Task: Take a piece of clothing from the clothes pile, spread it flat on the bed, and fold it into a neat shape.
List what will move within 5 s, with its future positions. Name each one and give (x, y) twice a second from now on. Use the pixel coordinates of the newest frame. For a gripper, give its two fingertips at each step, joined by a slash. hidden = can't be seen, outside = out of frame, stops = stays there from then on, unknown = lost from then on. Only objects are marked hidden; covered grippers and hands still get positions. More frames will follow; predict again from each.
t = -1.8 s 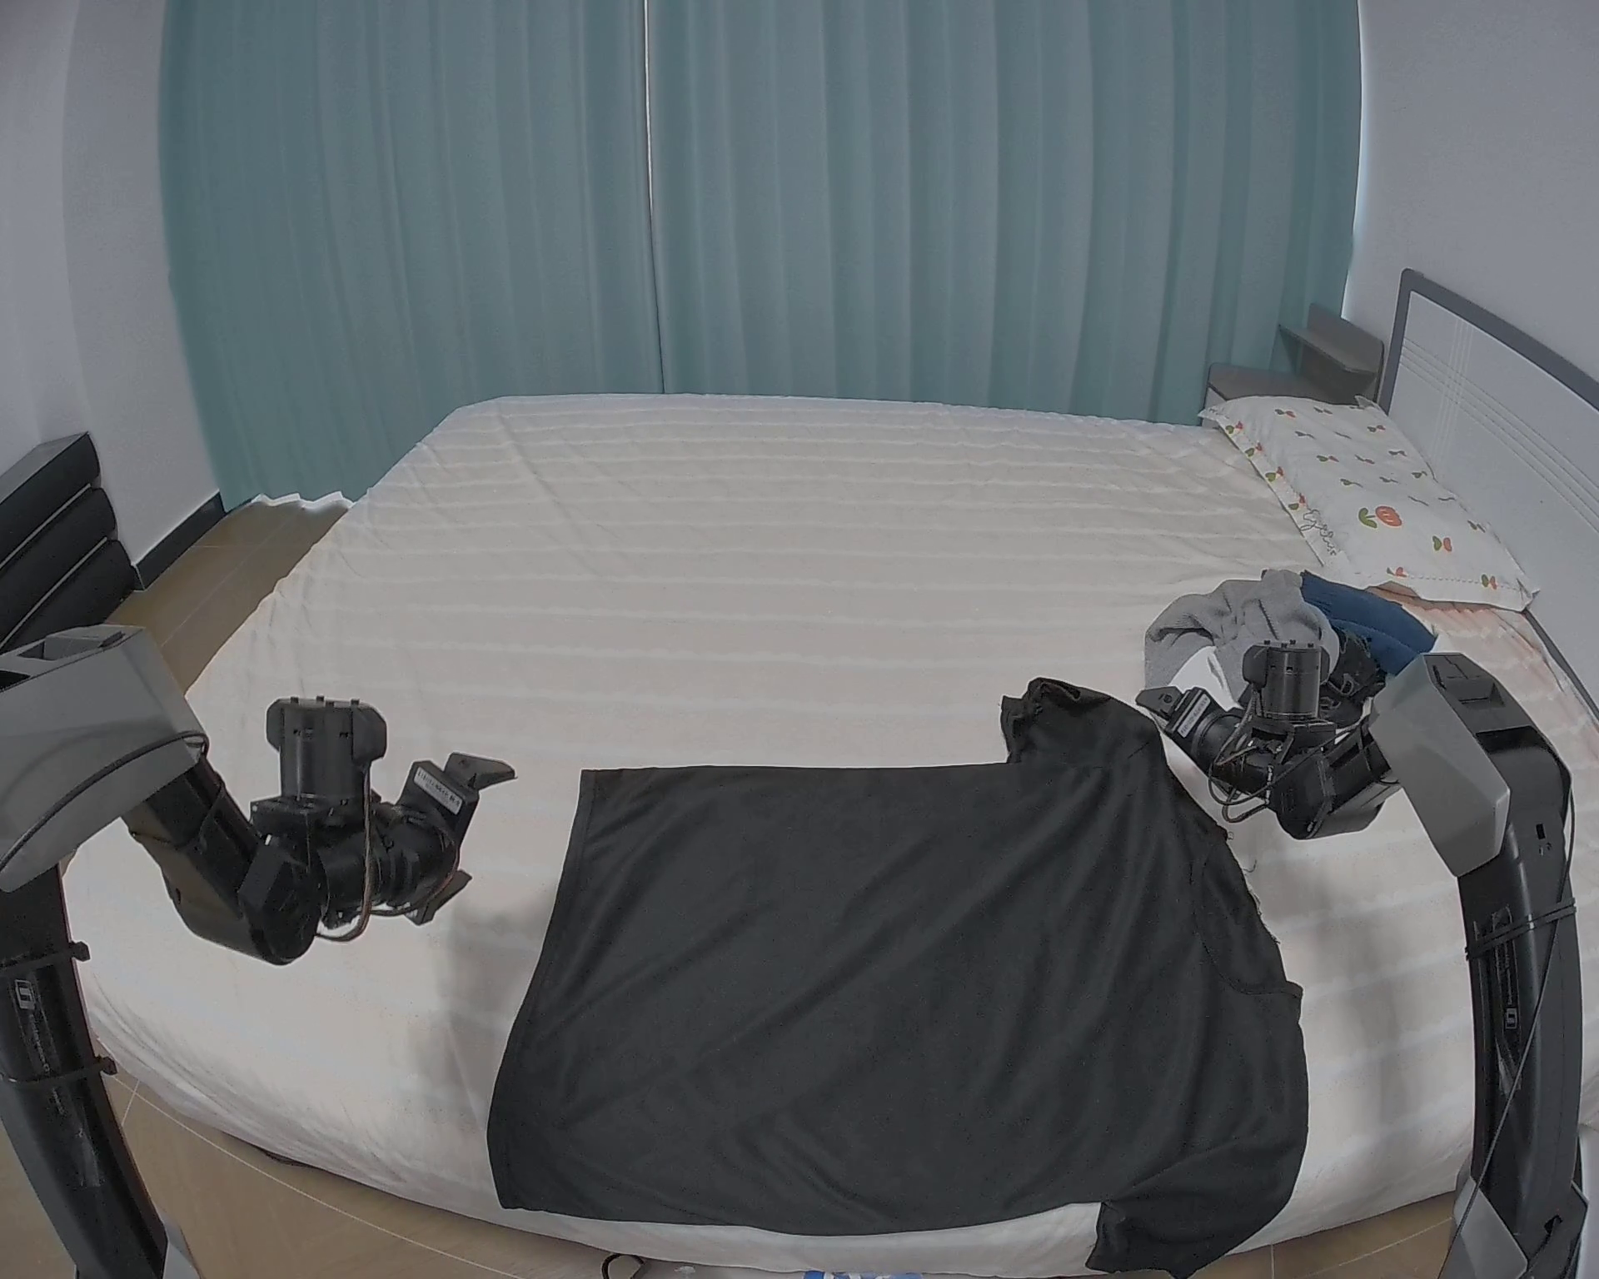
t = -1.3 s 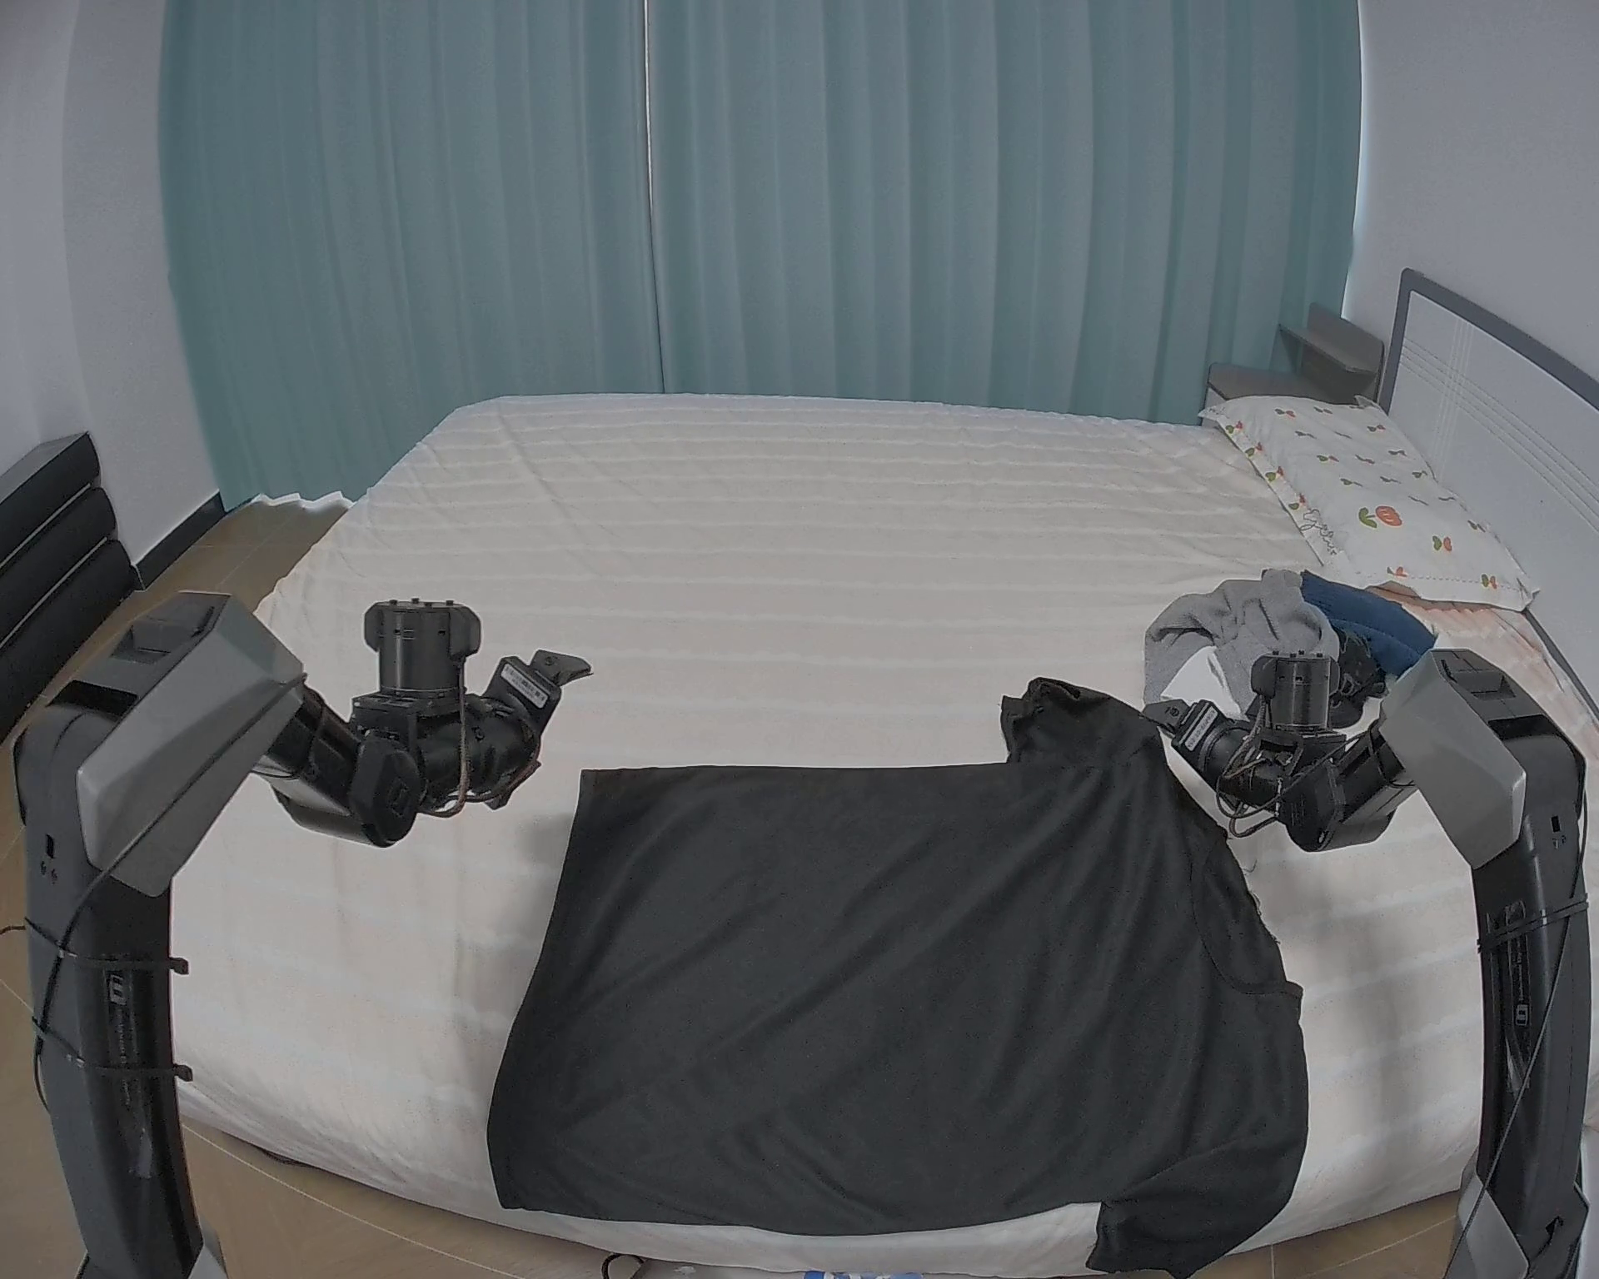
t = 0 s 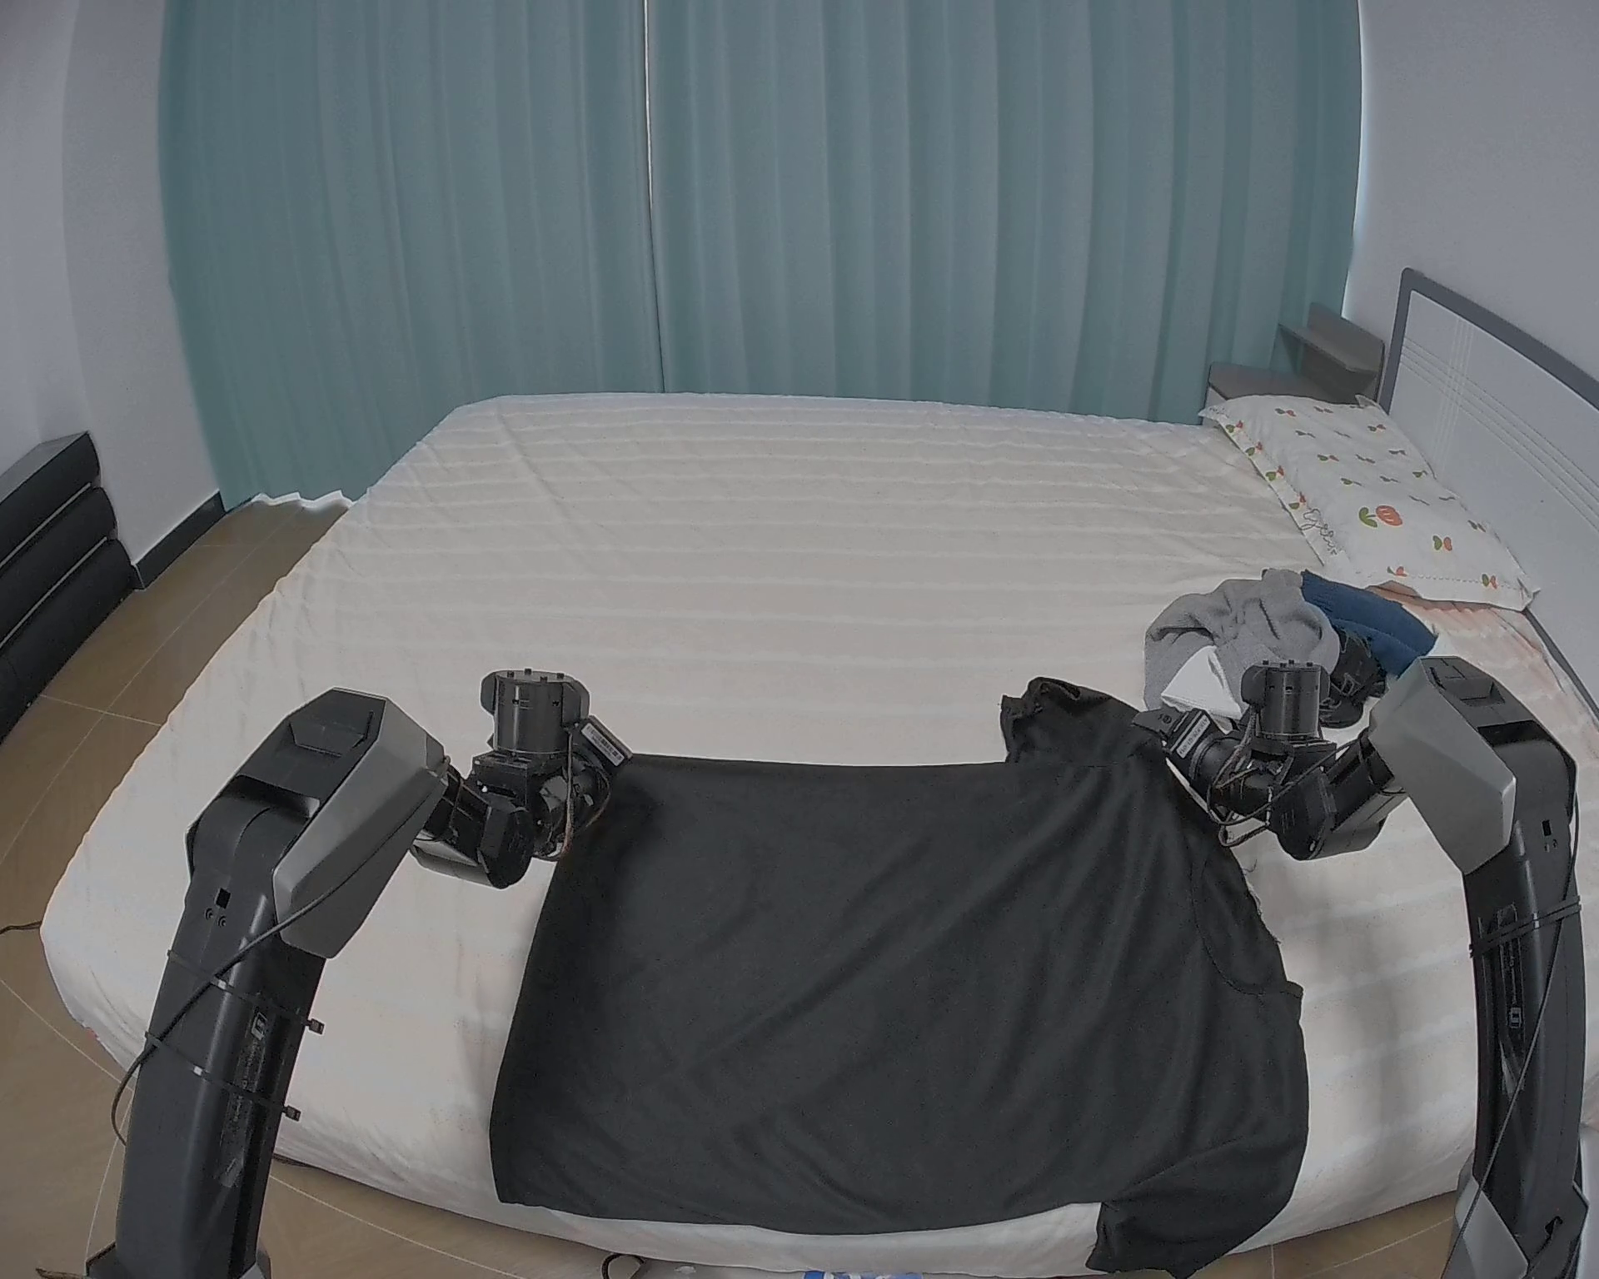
black T-shirt: (927, 992) (918, 977) (917, 974) (919, 974) (919, 974) (918, 966) (917, 956) (912, 921) (903, 907) (893, 912) (883, 917)
robot's left gripper: (595, 762)/(598, 757) (556, 719)/(559, 714) (556, 725)/(560, 720) (557, 731)/(560, 727) (556, 750)/(569, 733) (532, 786)/(580, 702) (511, 835)/(562, 738) (541, 929)/(588, 825) (555, 941)/(601, 834) (498, 970)/(566, 882) (451, 1032)/(520, 951)
robot's right gripper: (1145, 712)/(1196, 772) (1158, 729)/(1209, 787) (1170, 764)/(1183, 777) (1193, 757)/(1196, 760) (1170, 736)/(1212, 780) (1195, 732)/(1245, 796) (1229, 804)/(1274, 877) (1215, 884)/(1237, 968) (1200, 913)/(1225, 995) (1199, 921)/(1225, 1003) (1198, 933)/(1226, 1013)

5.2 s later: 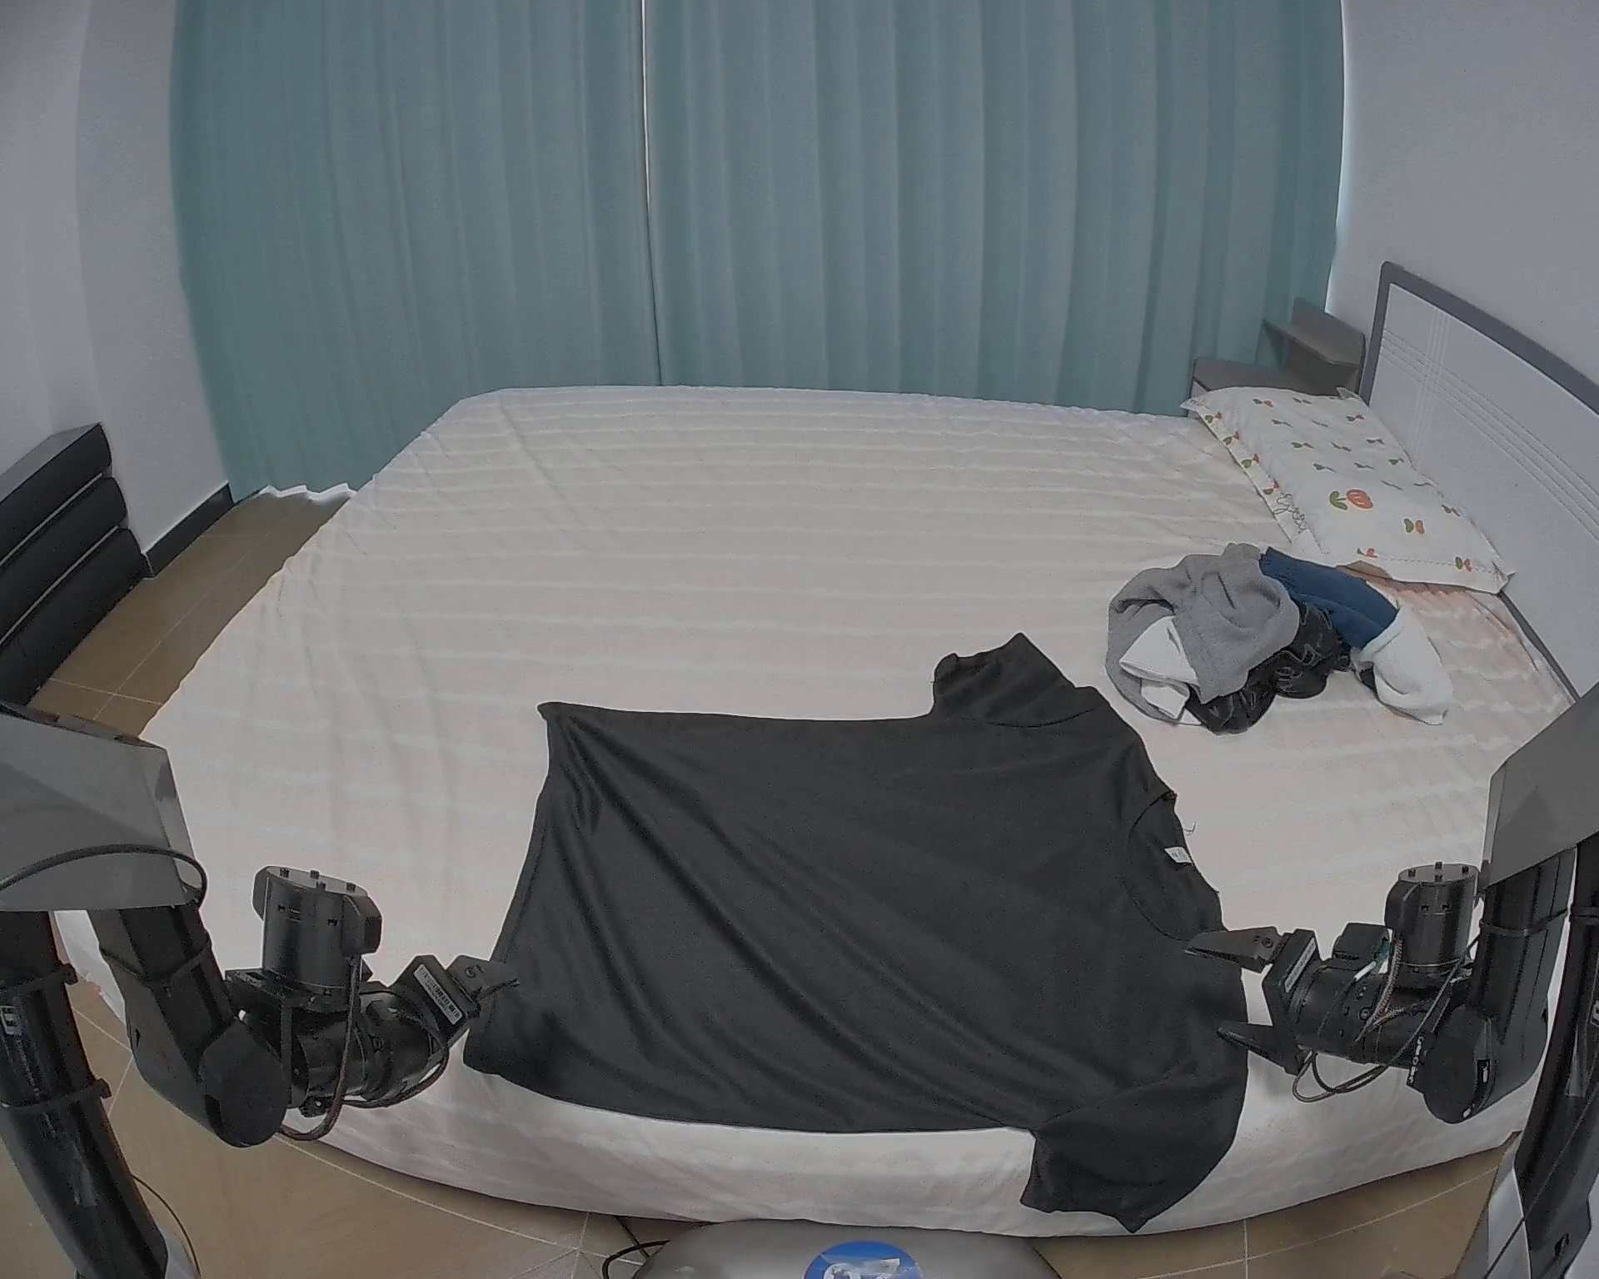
robot's left gripper: (440, 1050)/(511, 974) (457, 1057)/(532, 989) (483, 1049)/(493, 1041) (459, 1082)/(464, 1079) (449, 1091)/(455, 1089) (462, 1069)/(466, 1066) (458, 1061)/(463, 1057) stops
robot's right gripper: (1196, 935)/(1226, 1015) (1194, 938)/(1224, 1016) (1194, 940)/(1224, 1018) (1202, 943)/(1237, 1017) (1213, 967)/(1267, 1014) (1202, 1007)/(1263, 1042) (1216, 990)/(1221, 992) (1214, 928)/(1218, 930) (1198, 892)/(1245, 941) (1208, 967)/(1258, 996) (1174, 1047)/(1229, 1063)

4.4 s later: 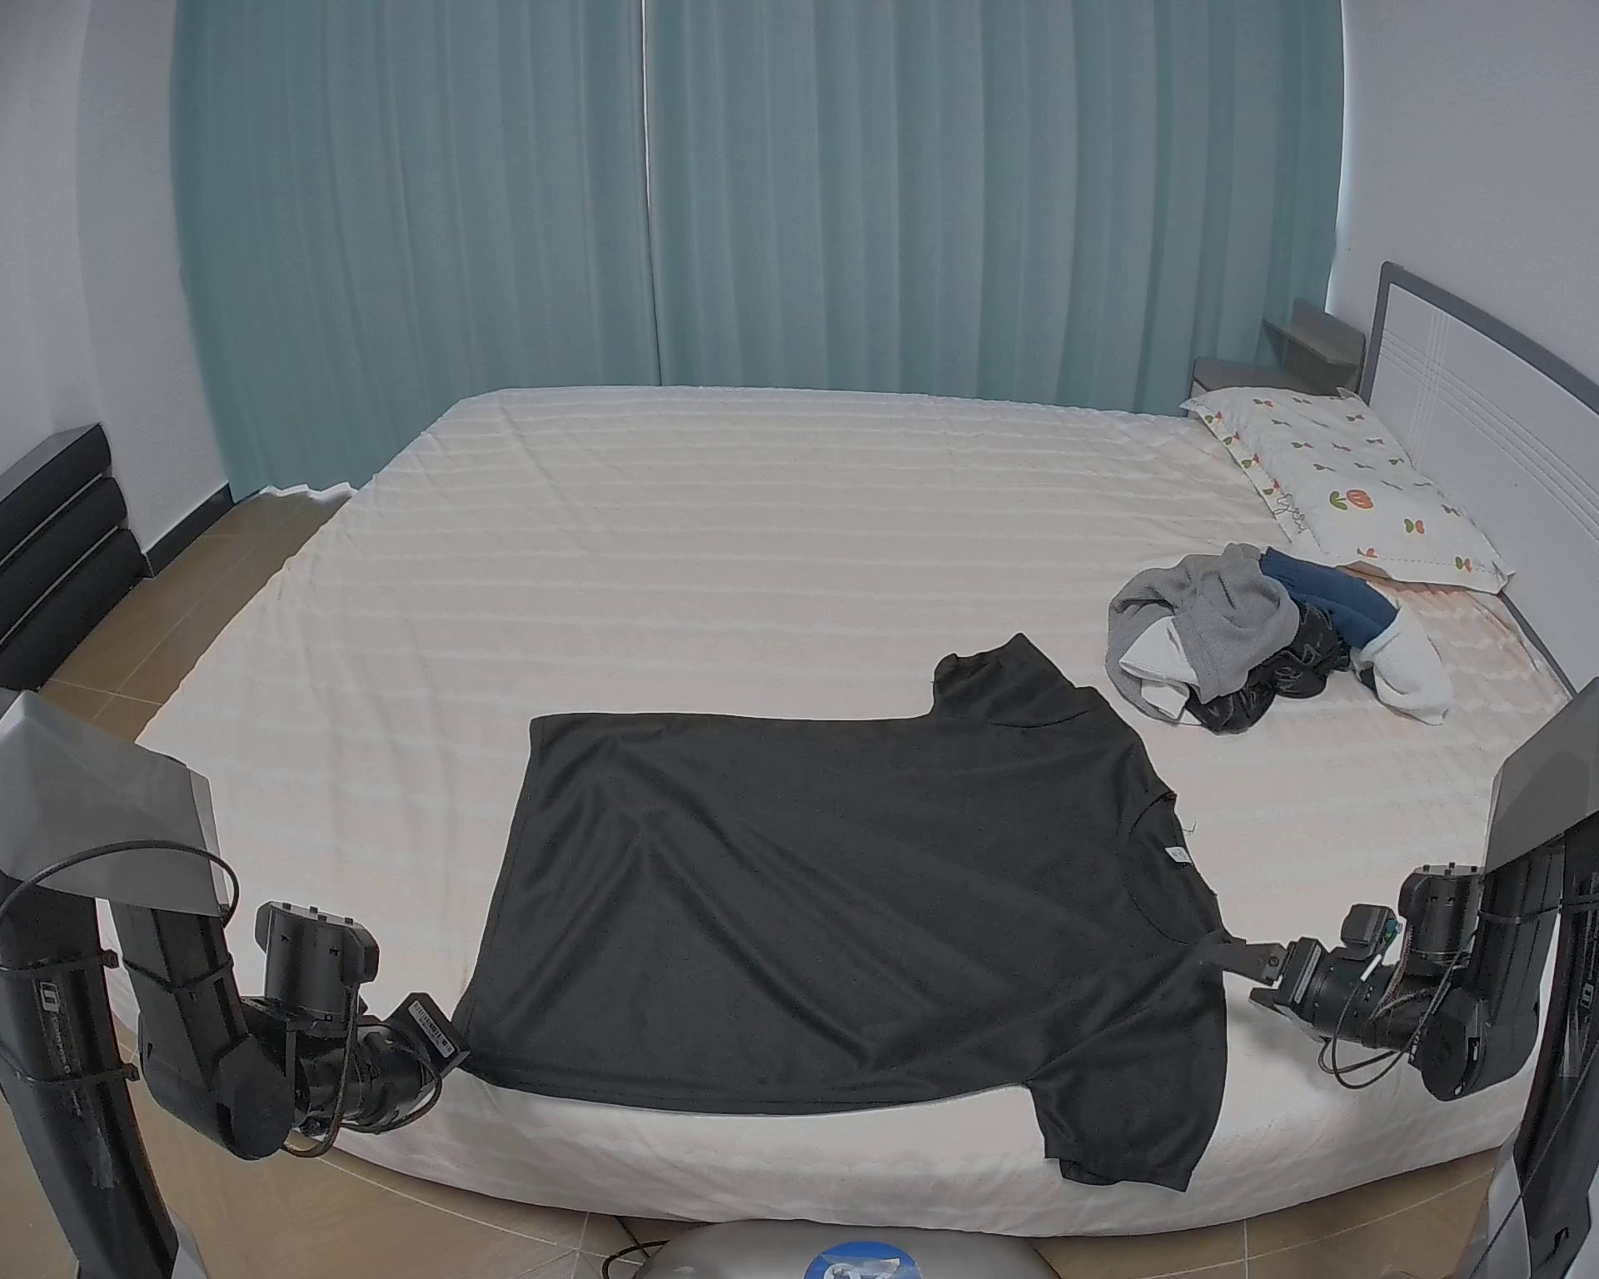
black T-shirt: (872, 909) (872, 909) (872, 909) (872, 909) (872, 909) (874, 920) (872, 937) (867, 967) (864, 994) (861, 953) (856, 930)
robot's left gripper: (459, 1053)/(463, 1049) (459, 1053)/(463, 1049) (459, 1054)/(463, 1049) (458, 1053)/(462, 1049) (447, 1042)/(452, 1038) (416, 1058)/(421, 1056) (407, 1088)/(413, 1086) (389, 1131)/(396, 1130) (382, 1158)/(389, 1157) (391, 1046)/(397, 1043) (412, 982)/(418, 979)
robot's right gripper: (1211, 941)/(1257, 982) (1180, 1039)/(1235, 1057) (1159, 1057)/(1215, 1071) (1204, 1066)/(1208, 1067) (1225, 1084)/(1229, 1085) (1247, 1115)/(1251, 1115) (1263, 1143)/(1267, 1143) (1277, 1160)/(1281, 1159) (1292, 1177)/(1296, 1175) (1289, 1041)/(1293, 1041) (1258, 970)/(1262, 971)

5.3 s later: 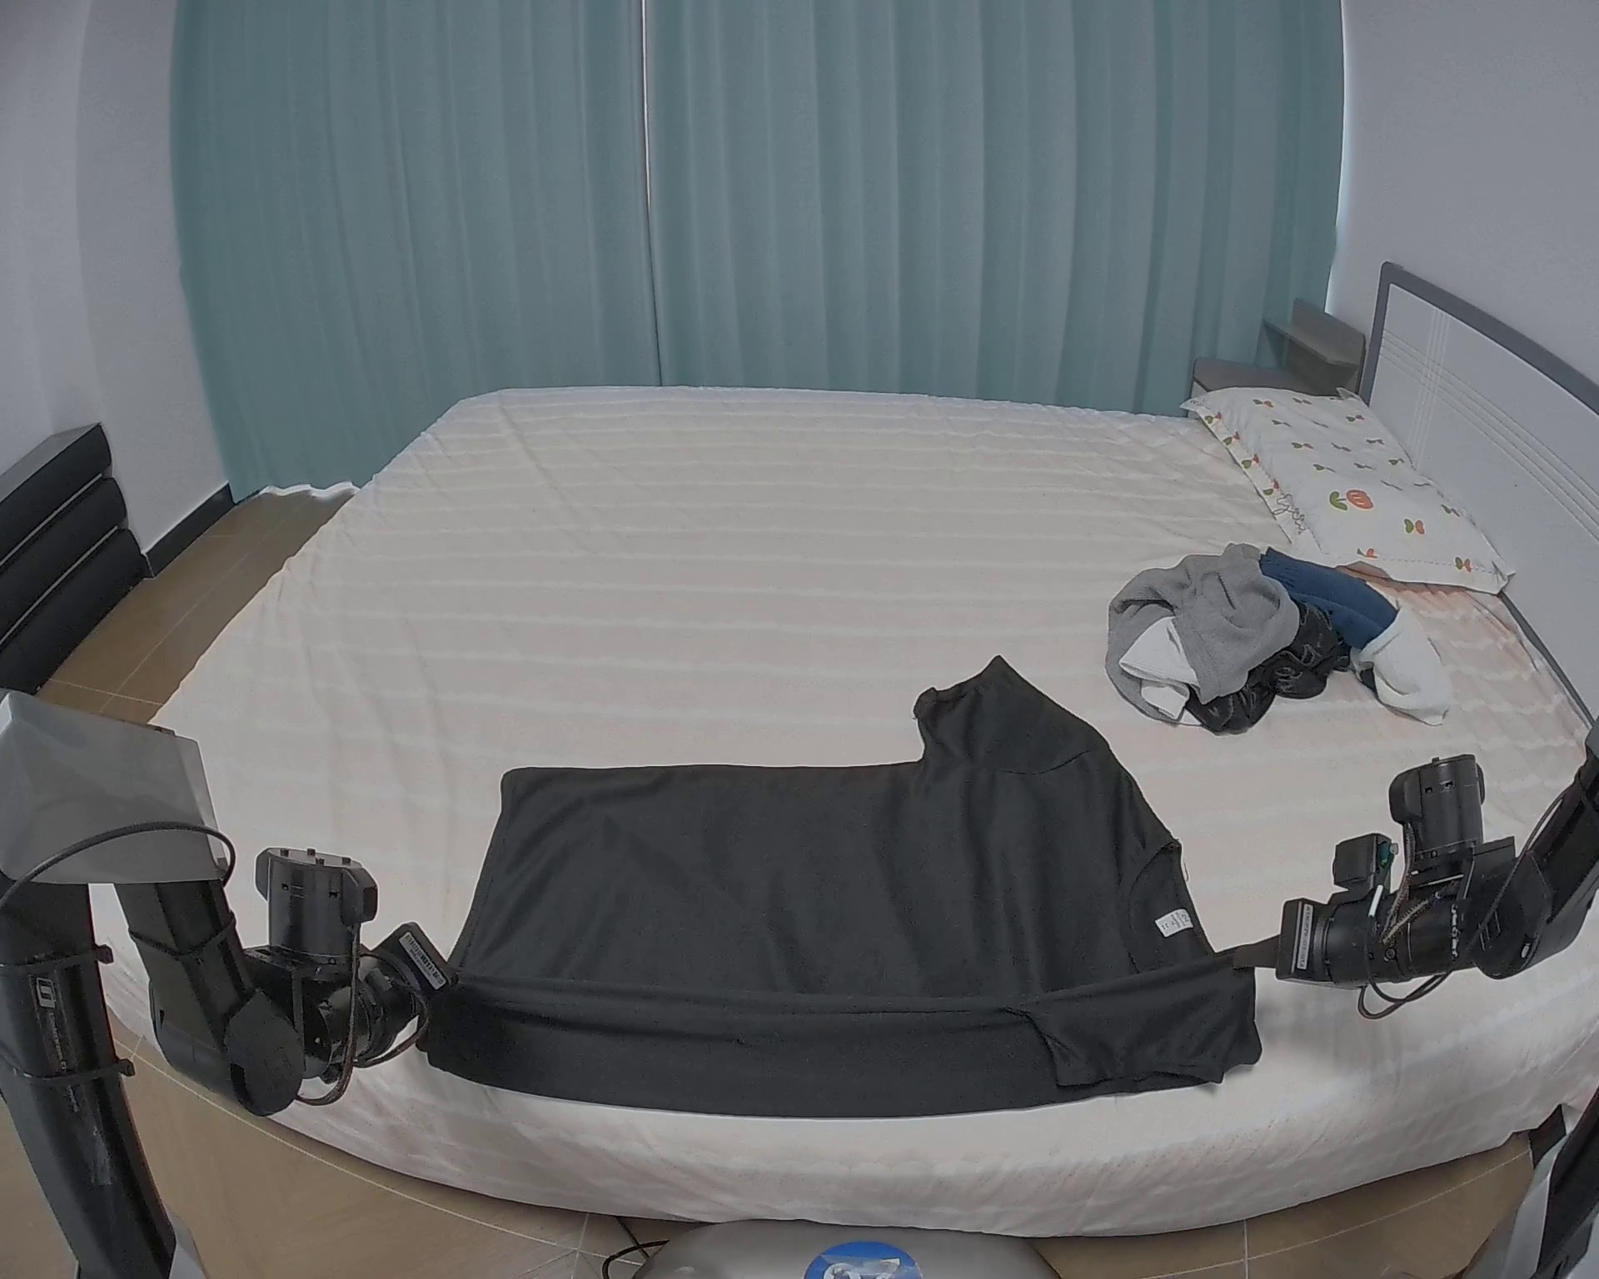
robot's left gripper: (425, 970)/(429, 967) (440, 960)/(444, 956) (450, 953)/(454, 949) (429, 972)/(483, 904) (406, 929)/(451, 836) (466, 965)/(521, 866) (490, 996)/(554, 907) (478, 964)/(538, 876) (449, 923)/(492, 826) (437, 933)/(476, 835) (436, 943)/(477, 846)
robot's right gripper: (1243, 948)/(1247, 949) (1224, 919)/(1228, 920) (1205, 896)/(1209, 897) (1164, 885)/(1227, 918) (1196, 854)/(1234, 923) (1202, 852)/(1228, 931) (1191, 874)/(1217, 947) (1189, 879)/(1216, 952) (1189, 879)/(1215, 952) (1188, 880)/(1216, 951) (1152, 899)/(1196, 960)

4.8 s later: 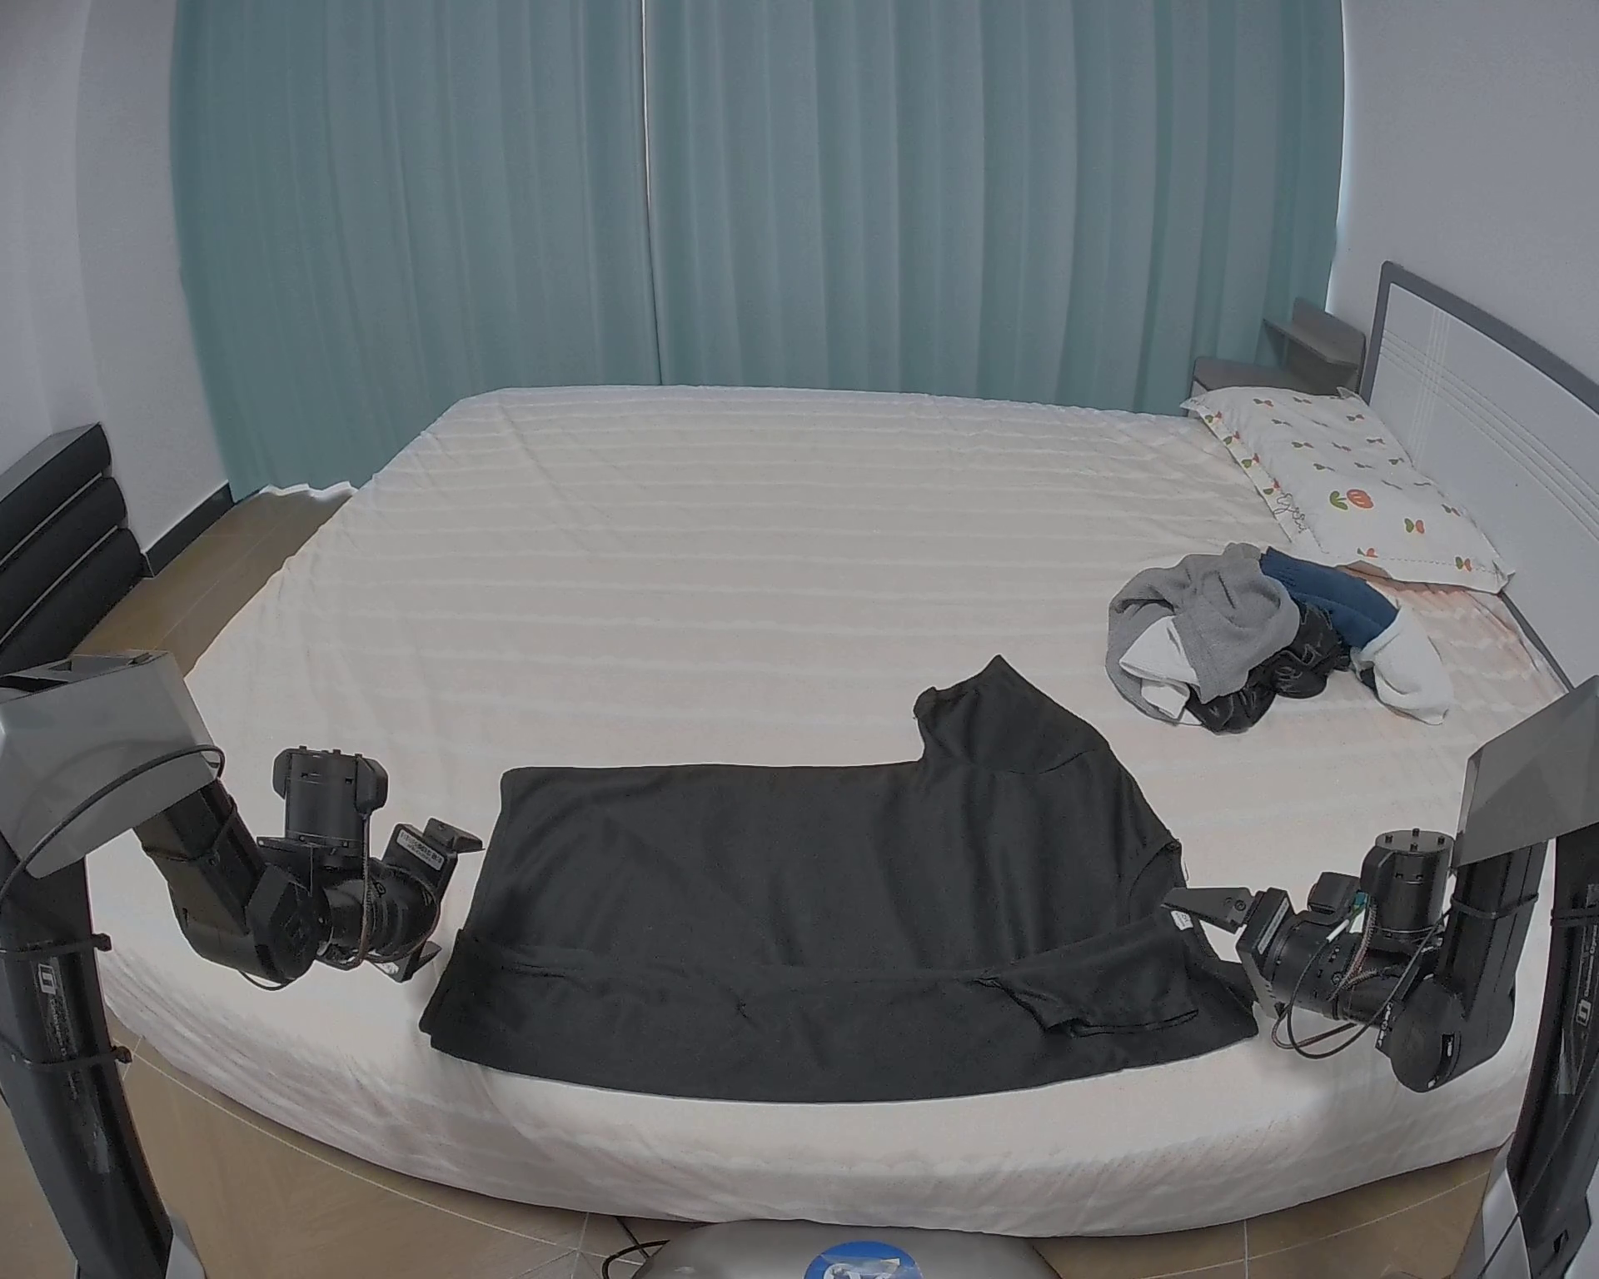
robot's right gripper: (1173, 888)/(1209, 952) (1103, 961)/(1165, 1017) (1088, 948)/(1147, 1013) (1079, 961)/(1144, 1025) (1075, 968)/(1144, 1029) (1109, 994)/(1116, 1000) (1118, 996)/(1122, 1000) (1122, 1014)/(1129, 1019) (1115, 951)/(1194, 1006) (1132, 893)/(1199, 955) (1131, 886)/(1191, 945)

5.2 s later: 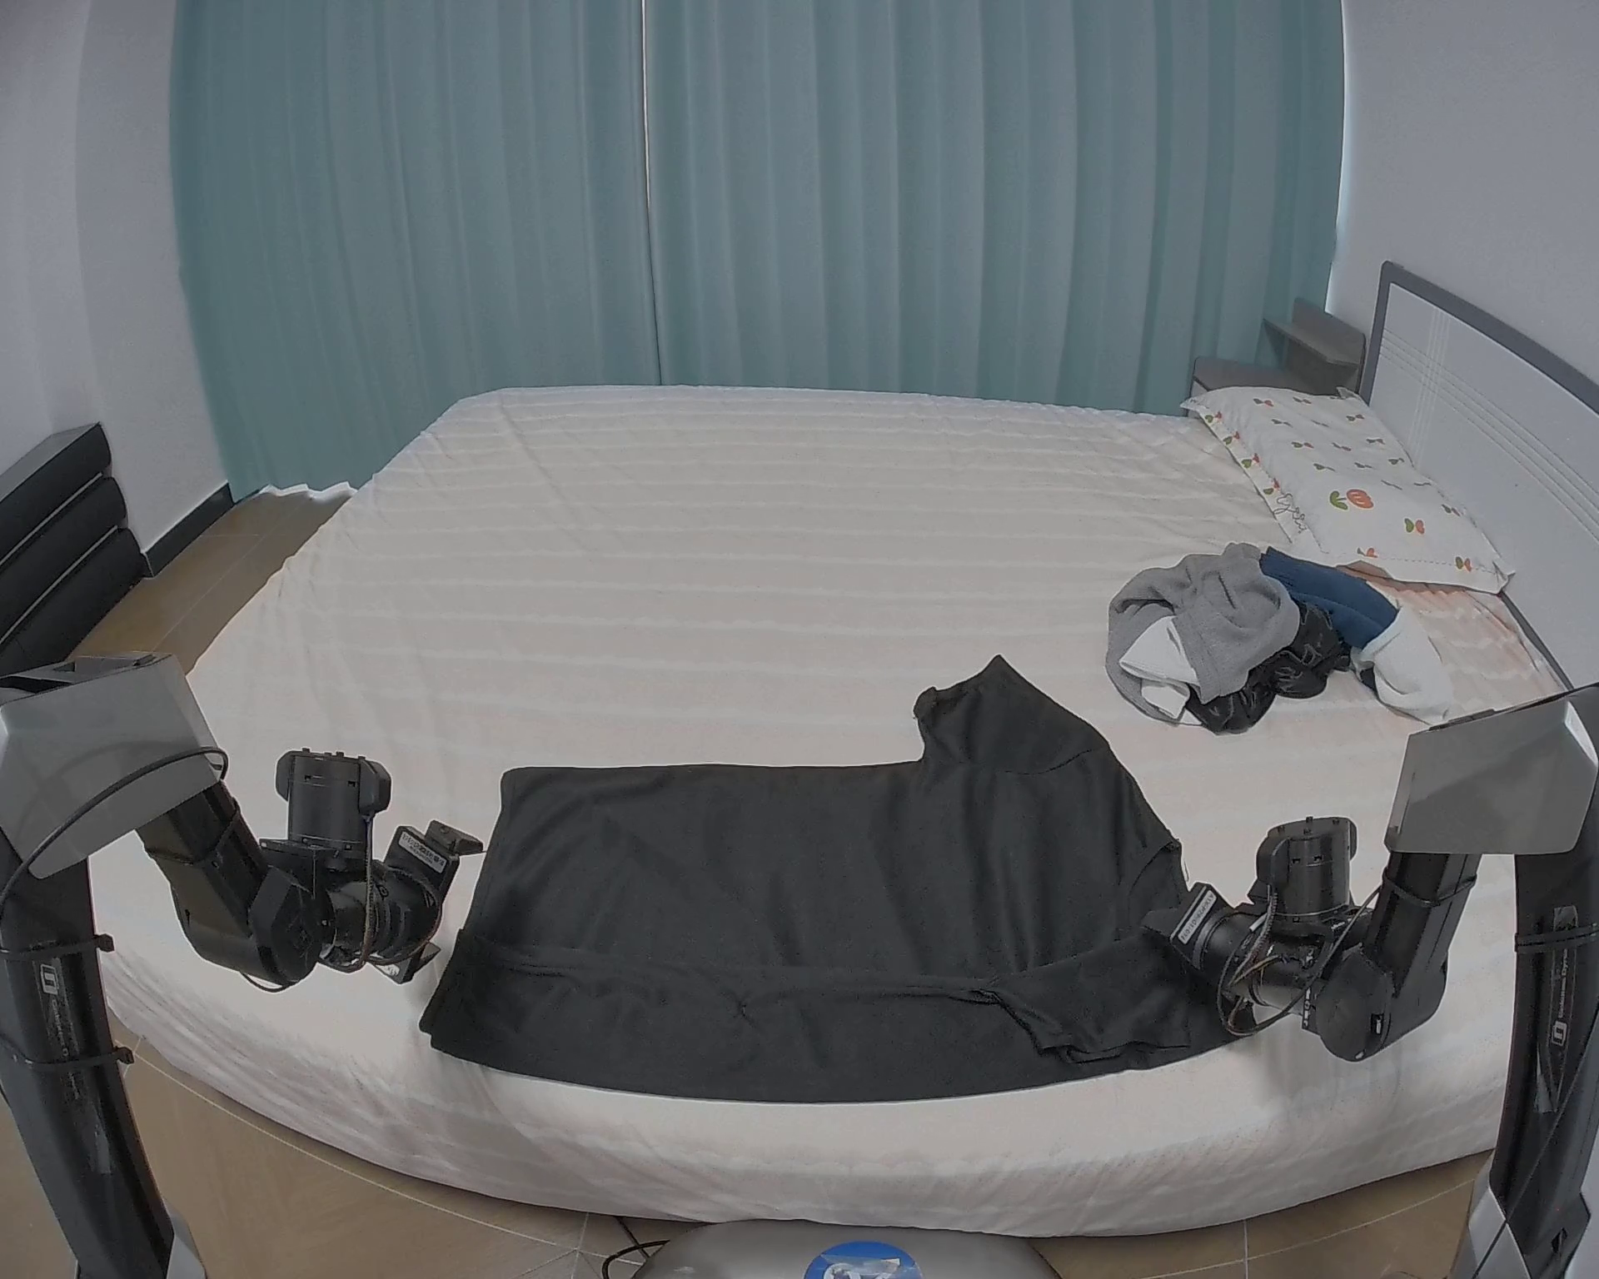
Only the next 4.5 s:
black T-shirt: (852, 919) (852, 919) (852, 919) (859, 921) (894, 927) (899, 948) (892, 965) (851, 967) stops
robot's left gripper: (435, 943)/(477, 846) (435, 942)/(477, 846) (434, 940)/(474, 843) (430, 937)/(466, 836) (430, 939)/(467, 838) (430, 941)/(468, 841) (431, 941)/(468, 840) (437, 937)/(476, 837) (433, 878)/(487, 790) (453, 836)/(522, 773)
robot's right gripper: (1152, 909)/(1173, 930) (1166, 912)/(1170, 917) (1169, 840)/(1213, 915) (1197, 819)/(1215, 909) stops

